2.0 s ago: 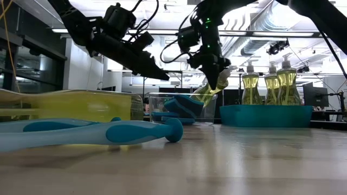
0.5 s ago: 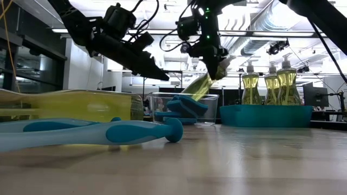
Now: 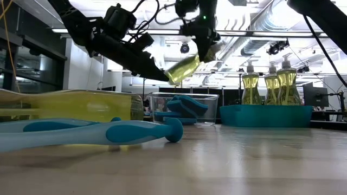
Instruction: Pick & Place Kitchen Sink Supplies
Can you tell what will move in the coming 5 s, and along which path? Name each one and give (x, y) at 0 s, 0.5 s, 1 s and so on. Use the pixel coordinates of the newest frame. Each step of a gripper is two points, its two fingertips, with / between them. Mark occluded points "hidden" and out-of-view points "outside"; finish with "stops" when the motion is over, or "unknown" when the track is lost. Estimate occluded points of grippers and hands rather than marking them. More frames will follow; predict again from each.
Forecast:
yellow soap pump bottle: (191, 63) (211, 64) (231, 64) (248, 70) (258, 78) (259, 78) (260, 79) (260, 79) (258, 79) (258, 92) (239, 97)
robot's left gripper: (164, 78)/(167, 78) (163, 78)/(167, 78) (163, 78)/(167, 79) (163, 78)/(167, 78) (163, 78)/(167, 79) (162, 80)/(166, 80) (163, 80)/(167, 79) (161, 84)/(164, 83) (159, 87)/(162, 87) stops
robot's right gripper: (204, 63)/(209, 63) (207, 52)/(211, 52) (242, 48)/(246, 50) (263, 63)/(268, 65) (270, 70)/(278, 72) (269, 70)/(280, 72) (263, 65)/(278, 70) (257, 60)/(274, 66) (257, 59)/(274, 66) (256, 60)/(277, 68) (259, 63)/(279, 70)

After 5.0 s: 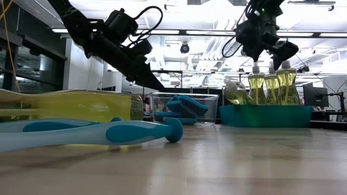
blue and white dish brush: (84, 135) (84, 135) (84, 135) (84, 135) (84, 135) (84, 135) (84, 135) (84, 135) (82, 137) (80, 134) (96, 125)
robot's left gripper: (159, 87)/(162, 87) (159, 87)/(162, 87) (160, 78)/(163, 76) (147, 60)/(148, 53) (122, 58)/(122, 49) (100, 43)/(97, 29) (94, 33)/(90, 17) stops
robot's right gripper: (259, 63)/(279, 70) (238, 42)/(249, 55) (217, 33)/(220, 42) (221, 55)/(208, 58) (203, 71)/(185, 68) (183, 107)/(153, 99) (182, 128)/(152, 118) (174, 129)/(153, 121) (166, 138)/(149, 131) (160, 136)/(158, 135) (202, 116)/(198, 115)

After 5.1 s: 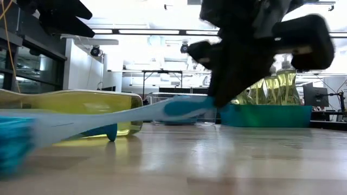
blue and white dish brush: (100, 123) (160, 41) hidden hidden hidden (187, 3) (187, 3) (187, 4) (183, 7) (164, 21) (137, 41)
robot's left gripper: (95, 33)/(92, 17) (97, 33)/(95, 19) (110, 30)/(115, 20) outside outside outside outside outside outside outside (140, 22)/(141, 22)
robot's right gripper: (212, 108)/(209, 107) (245, 59)/(242, 59) (240, 23)/(239, 23) outside outside (196, 6)/(196, 8) (195, 10)/(195, 11) (195, 12)/(195, 13) (196, 9)/(197, 16) outside/(210, 10) (218, 13)/(214, 23)

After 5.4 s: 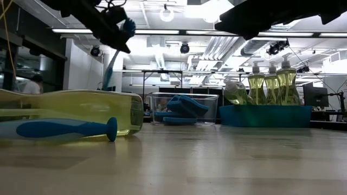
blue and white dish brush: (115, 57) (106, 67) (102, 83) (100, 93) hidden hidden hidden hidden hidden hidden hidden
robot's left gripper: (129, 49)/(130, 50) (118, 62)/(119, 63) (106, 81)/(106, 82) (103, 93)/(103, 95) (102, 96)/(103, 98) (97, 97)/(98, 102) (99, 91)/(102, 94) (96, 89)/(97, 87) (79, 86)/(78, 79) (58, 81)/(53, 73) (57, 78)/(53, 72)
robot's right gripper: (219, 17)/(214, 26) (218, 23)/(215, 30) (218, 23)/(215, 31) (218, 24)/(215, 31) (218, 24)/(215, 31) (218, 24)/(215, 31) (218, 24)/(215, 32) (218, 25)/(215, 33) (220, 30)/(217, 37) (224, 28)/(217, 35) (195, 20)/(184, 26)

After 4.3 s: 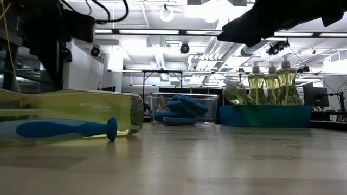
yellow soap pump bottle: (66, 113) (66, 113) (66, 113) (66, 113) (66, 113) (67, 113) (68, 112) (80, 110) (98, 106) (152, 68) (195, 44)
robot's left gripper: (63, 82)/(59, 74) (59, 78)/(54, 72) (56, 78)/(51, 72) (58, 78)/(54, 72) (59, 78)/(55, 72) (58, 78)/(54, 74) (57, 78)/(54, 74) (58, 78)/(55, 74) (59, 78)/(55, 74) (64, 77)/(61, 73) (105, 55)/(106, 51)
robot's right gripper: (221, 30)/(217, 37) (214, 18)/(205, 25) (162, 46)/(151, 49) (141, 88)/(127, 81) (129, 88)/(115, 81) (122, 120)/(107, 111) (124, 129)/(112, 121) (133, 124)/(121, 117) (158, 110)/(144, 105) (198, 73)/(187, 71) (223, 62)/(219, 62)

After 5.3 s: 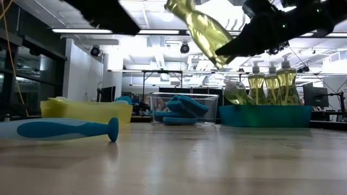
yellow soap pump bottle: (202, 29) (217, 14) (220, 8) (212, 11) (203, 11) (194, 13) (193, 15) (190, 21) (187, 27) stops
robot's left gripper: (134, 34)/(137, 31) (180, 2)/outside outside (192, 8)/outside (203, 1)/outside (208, 2)/outside (208, 5)/outside (203, 20)/(207, 9) (201, 32)/(206, 23) stops
robot's right gripper: (216, 52)/(216, 54) (217, 27)/(216, 32) (216, 6)/(215, 14) (210, 13)/(209, 21) (196, 13)/(195, 21) (189, 18)/(191, 25) (189, 23)/(190, 30) (200, 37)/(202, 46) outside/(219, 7) outside outside

